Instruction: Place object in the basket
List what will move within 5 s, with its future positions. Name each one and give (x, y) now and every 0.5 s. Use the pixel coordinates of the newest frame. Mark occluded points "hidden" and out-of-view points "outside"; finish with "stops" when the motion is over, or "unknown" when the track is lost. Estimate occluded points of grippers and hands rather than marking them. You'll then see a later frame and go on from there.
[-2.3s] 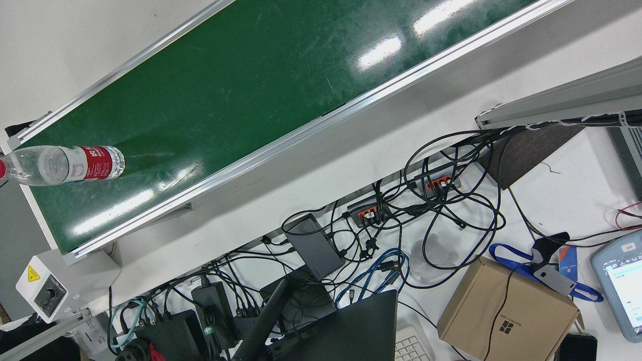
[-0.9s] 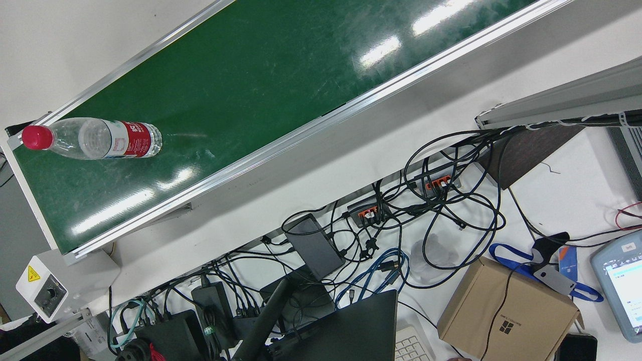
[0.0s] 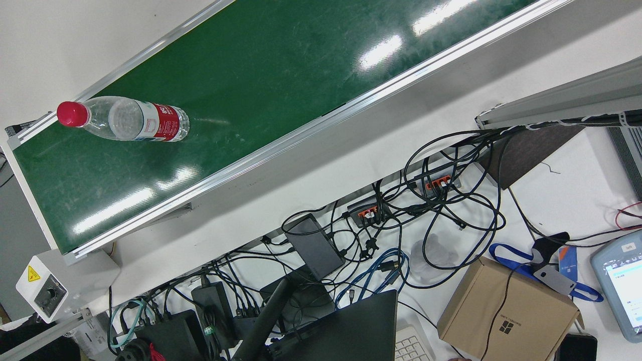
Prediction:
clear plastic bottle with red cap: (127, 119) (141, 110) (157, 100) (174, 90) (192, 79) (210, 68) (226, 58) (241, 49) (260, 37) (283, 23) (306, 9)

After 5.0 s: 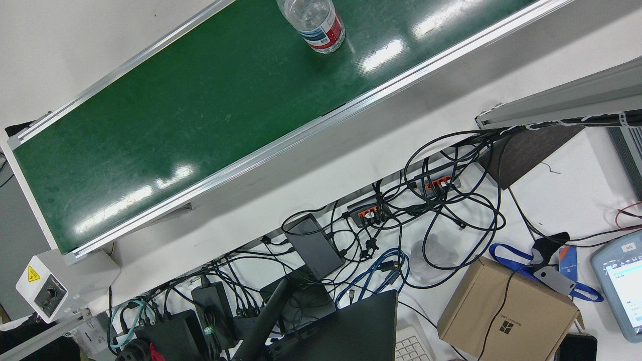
clear plastic bottle with red cap: (306, 9) (327, 6) (348, 2) (370, 0) (393, 1) (408, 1) hidden hidden hidden hidden hidden

